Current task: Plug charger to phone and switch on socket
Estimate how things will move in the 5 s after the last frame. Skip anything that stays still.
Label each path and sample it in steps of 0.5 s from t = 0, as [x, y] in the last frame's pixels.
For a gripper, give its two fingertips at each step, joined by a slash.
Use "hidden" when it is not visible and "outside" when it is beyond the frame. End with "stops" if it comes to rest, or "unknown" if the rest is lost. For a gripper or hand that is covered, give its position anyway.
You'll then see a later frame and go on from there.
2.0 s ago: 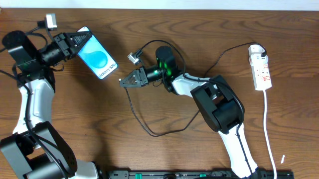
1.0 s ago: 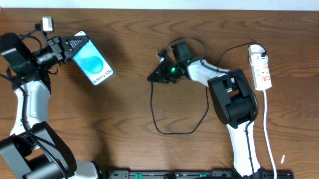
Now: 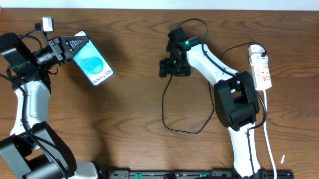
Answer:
blue-screen Galaxy phone: [91, 58] [91, 58] [91, 58] [91, 58] [91, 58] [90, 54] [88, 52] [88, 50] [87, 49] stops
black charger cable: [211, 98] [211, 98] [211, 98] [211, 98] [210, 110] [206, 118] [203, 119] [200, 115] [197, 112] [195, 109] [195, 109]
robot's left gripper: [87, 38]/[87, 38] [87, 38]/[87, 38] [87, 38]/[87, 38] [87, 38]/[87, 38] [87, 38]/[87, 38] [86, 36]/[86, 36] [83, 31]/[83, 31] [81, 29]/[81, 29] stops
robot's right gripper: [161, 75]/[177, 75] [165, 79]/[181, 82] [170, 78]/[177, 80] [173, 79]/[173, 79] [153, 78]/[153, 78] [134, 86]/[134, 86] [130, 91]/[130, 91] [123, 88]/[123, 88] [118, 79]/[118, 79] [115, 74]/[115, 74] [115, 74]/[115, 74]

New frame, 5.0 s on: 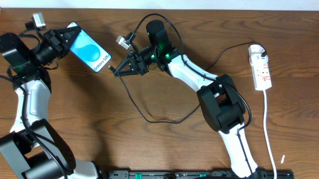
blue-screen Galaxy phone: [86, 47] [86, 48] [86, 48] [86, 48] [87, 49] [88, 49] [87, 50] [85, 51] [85, 51] [85, 51] [99, 51]
black charger cable: [195, 109] [195, 109] [195, 109] [195, 109] [195, 109] [195, 109] [195, 110] [194, 110] [195, 110] [206, 107] [206, 105]
robot's left gripper: [79, 29]/[79, 29] [79, 30]/[79, 30] [79, 30]/[79, 30] [79, 30]/[79, 30] [81, 33]/[81, 33] [82, 30]/[82, 30] [82, 31]/[82, 31] [79, 31]/[79, 31] [78, 31]/[78, 31] [78, 31]/[78, 31] [97, 31]/[97, 31]
robot's right gripper: [115, 74]/[115, 74] [115, 74]/[115, 74] [115, 74]/[115, 74] [114, 74]/[114, 74] [115, 76]/[115, 76] [117, 76]/[117, 76] [113, 81]/[113, 81] [113, 81]/[113, 81] [116, 78]/[116, 78] [138, 91]/[138, 91] [133, 89]/[133, 89]

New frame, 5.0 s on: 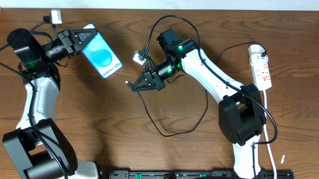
black charger cable: [206, 105] [204, 101] [203, 100] stops
robot's right gripper: [133, 89]/[133, 89] [127, 80]/[127, 80] [123, 80]/[123, 80] stops

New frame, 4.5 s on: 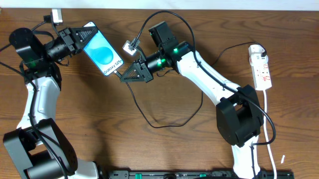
blue-screen Galaxy phone: [101, 49] [100, 48] [99, 48] [98, 48] [98, 47] [97, 46] [97, 48] [94, 50] [85, 51] [87, 52] [103, 61]
black charger cable: [202, 100] [201, 100] [200, 100] [200, 99] [199, 99] [198, 99] [197, 100] [195, 101] [190, 103] [189, 104] [194, 105]
robot's left gripper: [96, 29]/[96, 29] [96, 29]/[96, 29] [96, 29]/[96, 29] [96, 28]/[96, 28] [96, 27]/[96, 27] [96, 27]/[96, 26] [95, 27]/[96, 26] [89, 29]/[89, 29] [81, 32]/[81, 31] [83, 32]/[83, 32] [106, 45]/[106, 45]
robot's right gripper: [121, 79]/[121, 79] [122, 78]/[122, 78] [123, 78]/[123, 78] [118, 78]/[118, 78] [117, 77]/[117, 77] [116, 75]/[116, 75] [116, 75]/[116, 75] [115, 77]/[116, 72] [126, 73]/[136, 71] [167, 60]/[182, 63] [186, 46]/[210, 49]

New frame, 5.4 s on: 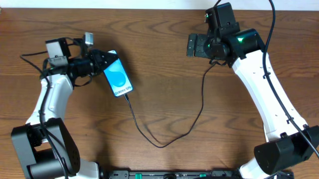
blue-screen Galaxy phone: [116, 74] [126, 79] [130, 83] [128, 85] [128, 90] [127, 93] [126, 94] stops
black charger cable: [202, 105] [206, 109] [209, 110] stops
robot's left gripper: [117, 57]/[118, 57] [128, 63]/[129, 62] [132, 69]/[133, 68] [130, 71]/[131, 70] [131, 77]/[131, 77] [129, 81]/[129, 81] [127, 82]/[128, 82] [126, 82]/[126, 82] [123, 83]/[128, 81] [122, 84]/[129, 81] [122, 84]/[132, 79]

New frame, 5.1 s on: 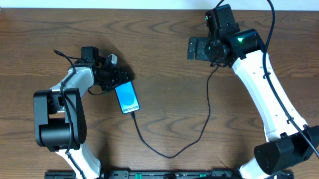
robot's left gripper: [121, 84]/[132, 79] [120, 84]/[134, 78] [118, 86]/[132, 80] [117, 87]/[132, 81] [115, 89]/[130, 81] [113, 90]/[128, 82] [111, 92]/[126, 84] [102, 97]/[120, 90] [90, 86]/[114, 85] stops
robot's right gripper: [190, 50]/[216, 54] [190, 50]/[216, 54] [190, 50]/[216, 54] [190, 50]/[216, 54] [190, 50]/[216, 54] [190, 50]/[216, 54] [190, 50]/[216, 54] [189, 48]/[215, 51] [189, 47]/[215, 50] [190, 51]/[216, 54] [204, 64]/[230, 68]

